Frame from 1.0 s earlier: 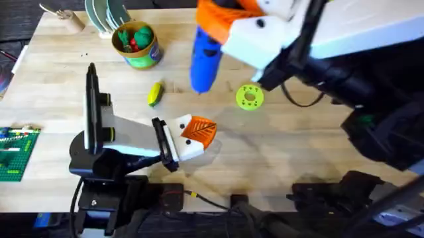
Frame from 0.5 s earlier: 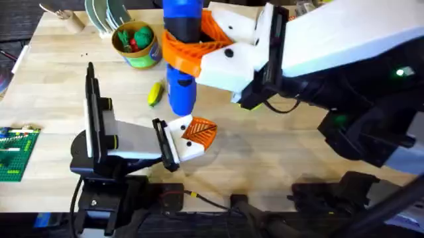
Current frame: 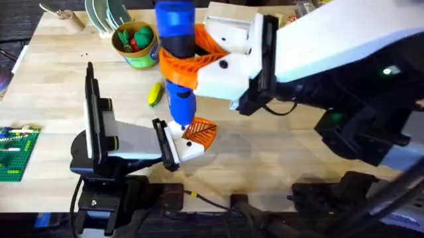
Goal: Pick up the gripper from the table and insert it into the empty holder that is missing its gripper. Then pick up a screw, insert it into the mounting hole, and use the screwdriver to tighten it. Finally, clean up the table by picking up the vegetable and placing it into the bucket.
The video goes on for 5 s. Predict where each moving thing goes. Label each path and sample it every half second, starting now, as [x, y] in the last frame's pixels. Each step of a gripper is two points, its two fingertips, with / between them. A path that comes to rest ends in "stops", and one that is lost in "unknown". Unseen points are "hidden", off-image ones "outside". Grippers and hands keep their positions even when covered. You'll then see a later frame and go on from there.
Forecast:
blue electric screwdriver: [178, 59] [198, 48] [218, 37] [234, 28] hidden hidden hidden [276, 64] stops
left gripper: [216, 125]/[217, 128] [216, 125]/[217, 127] [216, 124]/[217, 127] [216, 124]/[217, 127] [216, 124]/[217, 127] [212, 115]/[221, 138] [209, 108]/[225, 146] [206, 106]/[224, 139] [189, 98]/[214, 120] [144, 91]/[183, 93] [125, 87]/[169, 90]
right gripper: [160, 59]/[166, 48] [181, 46]/[186, 36] [201, 33]/[207, 23] [225, 30]/[230, 20] [261, 67]/[265, 54] [262, 85]/[273, 54] [258, 83]/[277, 45] [258, 70]/[278, 33] [257, 65]/[278, 30] [258, 55]/[280, 21] [258, 54]/[280, 20]

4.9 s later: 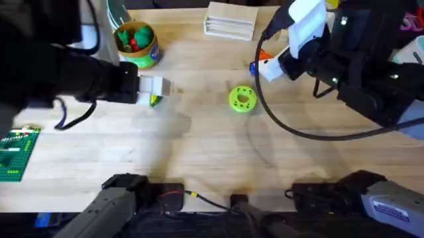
yellow toy corn: [156, 94] [156, 94] [156, 94] [156, 94] [156, 94] [157, 95] [156, 89] [146, 56] [138, 37] [133, 40] [130, 42]
left gripper: [123, 87]/[168, 90] [130, 88]/[171, 91] [136, 91]/[174, 95] [140, 92]/[175, 96] [142, 91]/[176, 95] [146, 92]/[172, 96] [149, 86]/[164, 90] [138, 51]/[155, 55] [127, 31]/[148, 32] [113, 31]/[145, 26] [103, 31]/[142, 22]

